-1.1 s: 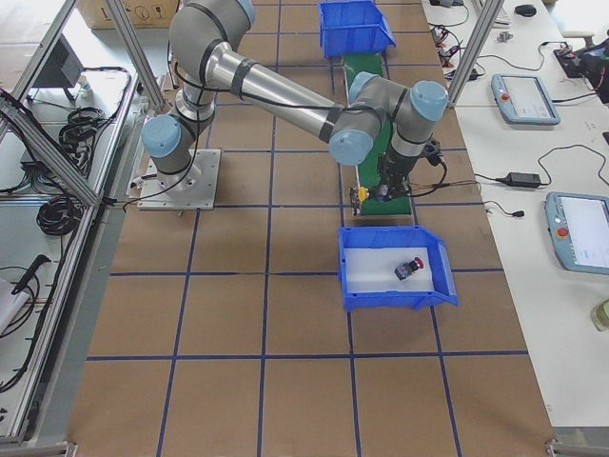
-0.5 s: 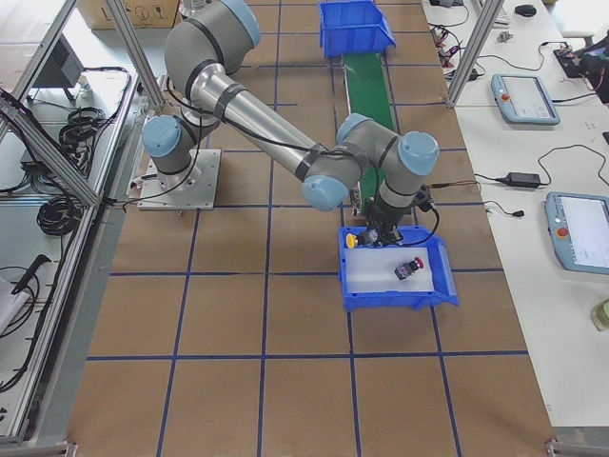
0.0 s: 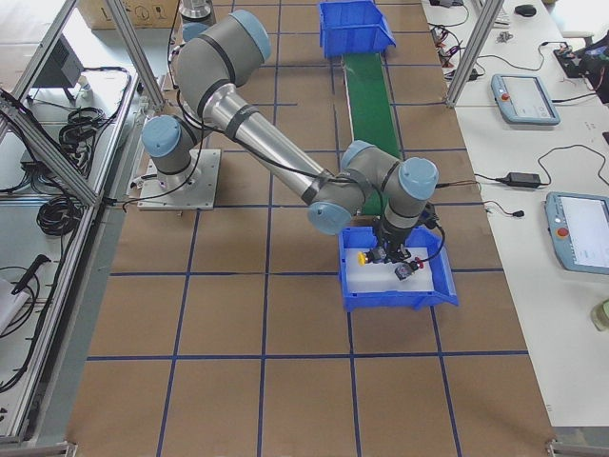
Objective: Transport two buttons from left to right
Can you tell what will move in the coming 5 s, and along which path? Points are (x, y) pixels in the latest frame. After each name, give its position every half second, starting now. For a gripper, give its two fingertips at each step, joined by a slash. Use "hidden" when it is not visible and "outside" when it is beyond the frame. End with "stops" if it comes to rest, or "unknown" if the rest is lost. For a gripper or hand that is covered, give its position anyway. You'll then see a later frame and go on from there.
yellow-capped push button: (372, 256) (374, 258) (376, 259) (378, 261) (376, 263) (375, 265) (374, 267) stops
black robot gripper: (383, 260)/(381, 250) (384, 261)/(382, 252) (386, 263)/(384, 254) (387, 265)/(385, 255) (386, 267)/(384, 258) (384, 269)/(382, 260) (384, 271)/(382, 262) (385, 273)/(382, 261) (392, 267)/(387, 253) (411, 232)/(405, 219) (424, 159)/(418, 147)

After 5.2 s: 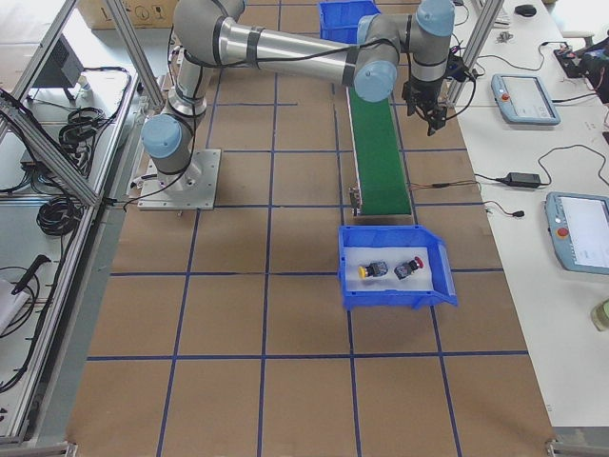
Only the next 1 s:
black robot gripper: (429, 128)/(423, 116) (390, 99)/(387, 88) (354, 73)/(353, 63)

